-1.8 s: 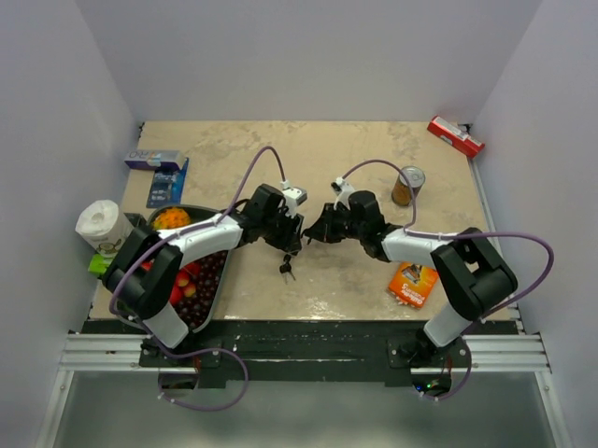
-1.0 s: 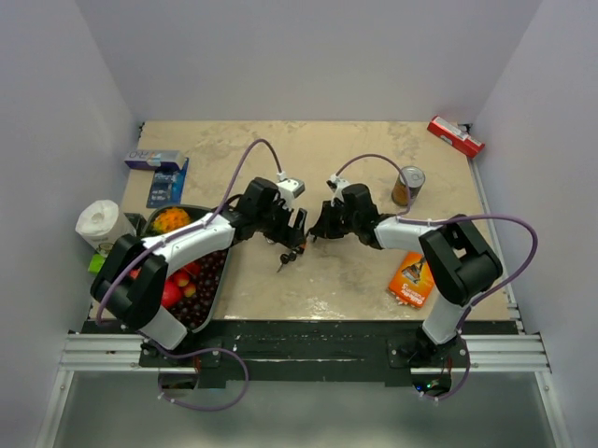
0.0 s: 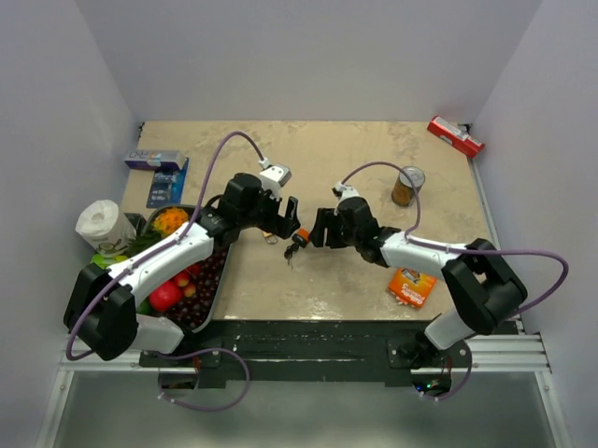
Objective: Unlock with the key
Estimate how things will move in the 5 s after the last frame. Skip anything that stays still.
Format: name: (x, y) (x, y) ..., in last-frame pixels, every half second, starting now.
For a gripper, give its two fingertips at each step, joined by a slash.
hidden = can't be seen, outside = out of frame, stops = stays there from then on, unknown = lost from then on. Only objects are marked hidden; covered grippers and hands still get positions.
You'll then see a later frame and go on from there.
orange padlock with black keys: (303, 237) (302, 236) (302, 235) (301, 236) (300, 237) (314, 225) (343, 196) (345, 182) stops
robot's left gripper: (274, 211)/(298, 224) (273, 211)/(298, 224) (273, 211)/(298, 224) (260, 205)/(286, 215) (241, 193)/(269, 199) (241, 193)/(269, 199) (242, 193)/(269, 199) (242, 193)/(270, 200) (243, 193)/(270, 200) stops
robot's right gripper: (310, 236)/(328, 235) (299, 241)/(317, 241) (291, 230)/(309, 229) (292, 235)/(312, 232) (296, 235)/(314, 232) (309, 227)/(323, 225) (337, 191)/(351, 190) (333, 183)/(355, 181) (340, 180)/(366, 178) (360, 215)/(383, 218) (362, 224)/(380, 229)

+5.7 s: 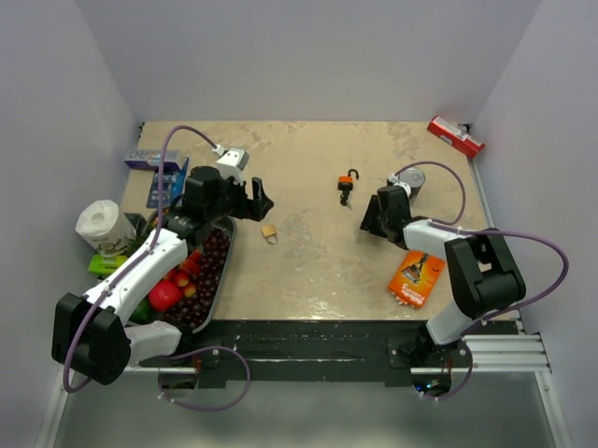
small silver key: hidden (362, 229) (362, 229) (362, 229) (360, 229) (360, 229) (360, 229) (359, 229) (357, 230) (355, 230) (320, 222)
robot's left gripper: (247, 196)/(272, 202) (247, 196)/(272, 203) (254, 197)/(278, 206) (257, 194)/(280, 205) (257, 194)/(280, 205) (257, 194)/(280, 205) (258, 194)/(280, 205) (258, 194)/(280, 205) (258, 194)/(280, 205) (269, 197)/(288, 210) (289, 210)/(302, 231)
robot's right gripper: (363, 223)/(375, 227) (369, 223)/(371, 224) (372, 216)/(372, 216) (364, 231)/(376, 235) (359, 225)/(370, 231) (360, 222)/(367, 226) (365, 222)/(370, 225) (366, 223)/(370, 225) (363, 223)/(364, 224) (361, 222)/(361, 222) (322, 215)/(322, 215)

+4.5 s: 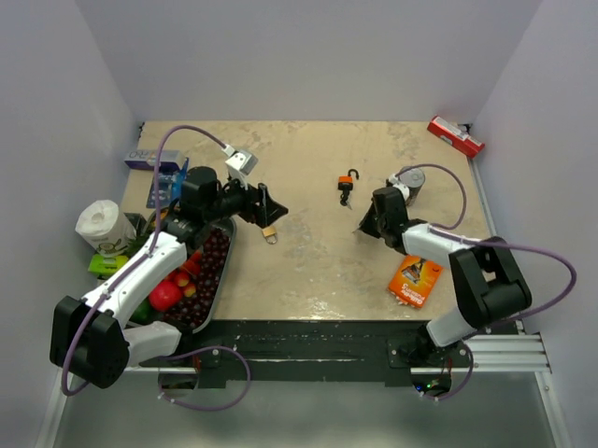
small silver key: (357, 231) (321, 222) (307, 219) (298, 216) (299, 216) (298, 214) (297, 214) (300, 229) (303, 247) (305, 262) (305, 273)
robot's left gripper: (267, 196)/(287, 209) (289, 210)/(302, 230) (295, 213)/(305, 235) (301, 224)/(304, 231) (302, 223)/(304, 231) (304, 221)/(306, 229) (304, 219)/(307, 227) (306, 223)/(306, 223) (308, 233)/(308, 233) (307, 279)/(307, 279) (306, 283)/(306, 283)
robot's right gripper: (362, 223)/(362, 223) (325, 214)/(325, 214) (299, 208)/(299, 208) (299, 207)/(299, 207) (299, 207)/(299, 207) (298, 204)/(298, 204) (298, 205)/(298, 205) (298, 205)/(298, 205) (307, 213)/(307, 213) (317, 233)/(327, 228) (304, 268)/(309, 262)

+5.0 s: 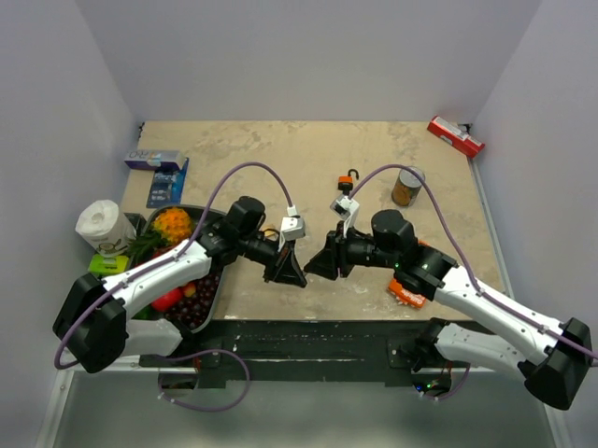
small silver key: (305, 273) (304, 273) (304, 273) (305, 269) (310, 254) (313, 246) (315, 245) (315, 245) (314, 263) (310, 288) (309, 293)
robot's left gripper: (306, 284)/(306, 284) (306, 283)/(306, 283) (306, 284)/(306, 284) (304, 269)/(305, 288) (292, 239)/(301, 255) (305, 238)/(309, 244) (311, 242)/(312, 244) (311, 244)/(311, 244) (314, 262)/(314, 262) (306, 285)/(306, 285) (305, 289)/(305, 289)
robot's right gripper: (305, 267)/(310, 262) (303, 271)/(305, 268) (304, 269)/(304, 269) (309, 265)/(309, 265) (316, 249)/(316, 249) (319, 241)/(319, 241) (318, 240)/(318, 240) (318, 240)/(318, 240) (317, 244)/(329, 232) (310, 280)/(316, 269) (309, 284)/(311, 279)

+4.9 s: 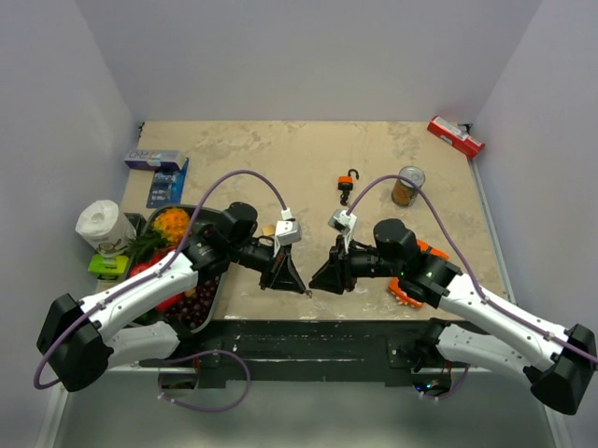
small silver key: (309, 293) (309, 294) (309, 294) (308, 294) (316, 274) (325, 263) (329, 261) stops
robot's left gripper: (305, 289)/(305, 289) (306, 289)/(306, 289) (306, 288)/(306, 288) (307, 286)/(307, 287) (278, 232)/(294, 251) (260, 246)/(283, 251) (259, 236)/(284, 242) (269, 232)/(291, 237) (303, 234)/(321, 245) (310, 227)/(328, 239) (328, 237)/(343, 251)
robot's right gripper: (309, 284)/(312, 278) (309, 289)/(311, 285) (309, 290)/(310, 288) (309, 289)/(309, 289) (315, 276)/(315, 276) (329, 266)/(329, 266) (334, 264)/(334, 264) stops

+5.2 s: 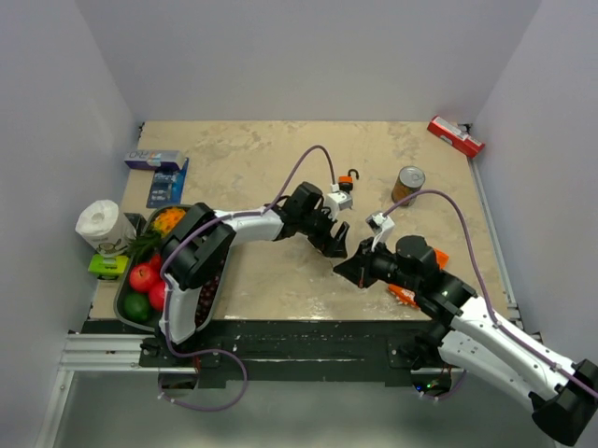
robot's left gripper: (332, 240)/(346, 255) (313, 223)/(336, 234) (308, 247)/(330, 253) (318, 241)/(340, 246) (315, 238)/(338, 243) (314, 225)/(335, 226) (325, 248)/(345, 246) (327, 258)/(345, 254) (336, 260)/(345, 258) (341, 260)/(342, 260) (341, 260)/(342, 260)
robot's right gripper: (335, 268)/(335, 268) (341, 266)/(341, 266) (342, 265)/(342, 265) (344, 265)/(344, 265) (345, 266)/(345, 266) (347, 265)/(347, 265) (343, 265)/(343, 265) (338, 262)/(338, 262) (336, 265)/(336, 265) stops

